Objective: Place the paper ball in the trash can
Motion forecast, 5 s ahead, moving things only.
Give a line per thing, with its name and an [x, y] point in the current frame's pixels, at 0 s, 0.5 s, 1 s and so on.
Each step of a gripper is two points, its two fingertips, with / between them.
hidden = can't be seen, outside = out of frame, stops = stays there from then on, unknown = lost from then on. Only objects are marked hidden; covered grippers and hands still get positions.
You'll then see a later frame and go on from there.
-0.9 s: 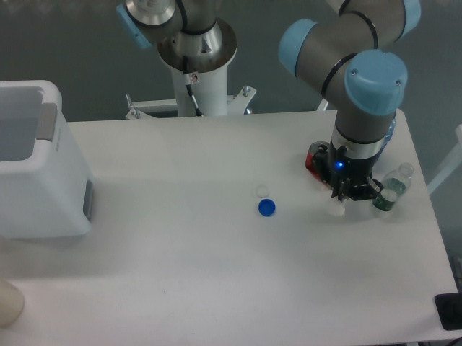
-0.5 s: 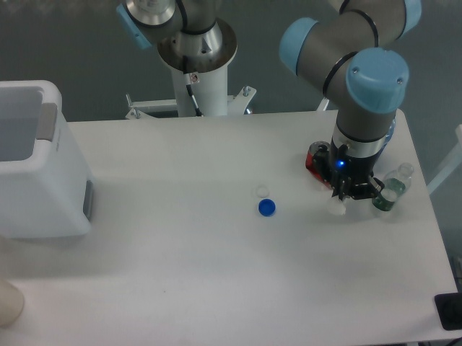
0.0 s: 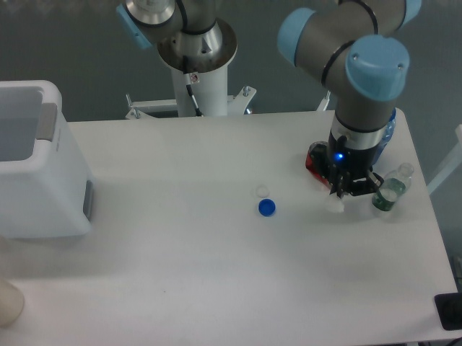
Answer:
white crumpled paper ball: [335, 203] [291, 183] [223, 162] [135, 139] [67, 124] [16, 115] [2, 127] [2, 144] hidden hidden hidden
gripper: [340, 198]/[340, 198] [315, 177]/[315, 177] [224, 155]/[224, 155] [132, 133]/[132, 133] [73, 119]/[73, 119] [15, 104]/[15, 104] outside outside [0, 131]/outside [106, 154]/[78, 126] [192, 159]/[153, 137]

